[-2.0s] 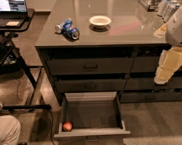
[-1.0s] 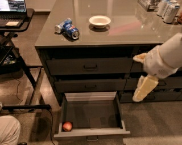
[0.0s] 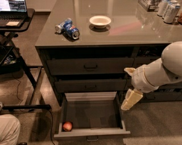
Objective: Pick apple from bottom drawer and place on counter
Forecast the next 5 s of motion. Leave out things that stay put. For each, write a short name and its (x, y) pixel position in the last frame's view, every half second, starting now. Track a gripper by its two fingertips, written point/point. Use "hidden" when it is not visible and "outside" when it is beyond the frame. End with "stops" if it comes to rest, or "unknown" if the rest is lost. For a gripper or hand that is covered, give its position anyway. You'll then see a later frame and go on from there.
robot gripper: (124, 69)/(123, 109) (112, 76)/(112, 112) (96, 84)/(97, 116) (92, 89)/(93, 119) (89, 93)/(89, 122) (85, 97)/(85, 124) (81, 102)/(82, 126) (77, 104)/(77, 128) (73, 105)/(74, 128) (70, 106)/(71, 128) (69, 106)/(70, 129)

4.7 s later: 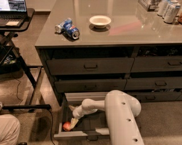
red apple: (67, 126) (67, 126) (67, 126) (67, 126) (67, 126) (67, 126) (68, 124) (68, 121) (71, 120) (75, 118) (83, 113)
robot gripper: (69, 106)/(71, 129) (69, 107)/(69, 129) (70, 107)/(69, 129) (70, 108)/(68, 130) (68, 110)/(67, 131) (68, 111)/(67, 131) (68, 114)/(67, 129) (67, 117)/(67, 128) (70, 115)/(69, 127) (74, 113)/(73, 124) (81, 107)/(81, 119)

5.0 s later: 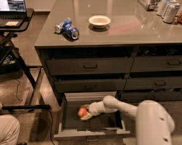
red apple: (83, 113) (88, 104) (92, 95) (94, 88) (95, 86) (94, 74) (96, 58) (98, 46) (98, 46) (103, 42) (109, 37)
robot gripper: (81, 107)/(81, 119) (86, 98)/(87, 111) (90, 88)/(92, 102) (92, 81)/(95, 96) (92, 80)/(95, 94) (90, 67)/(93, 83) (93, 50)/(94, 67) (96, 38)/(96, 56) (96, 38)/(96, 56) (102, 34)/(99, 51) (110, 30)/(104, 45)

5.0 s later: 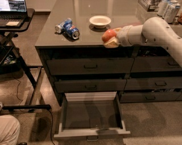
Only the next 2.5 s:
red apple: (109, 37) (111, 32) (111, 30) (110, 30) (107, 30) (104, 31)
robot gripper: (110, 30)/(104, 45) (112, 27)/(105, 39) (113, 25)/(104, 37) (114, 25)/(103, 36) (117, 22)/(102, 37) (120, 20)/(100, 37)

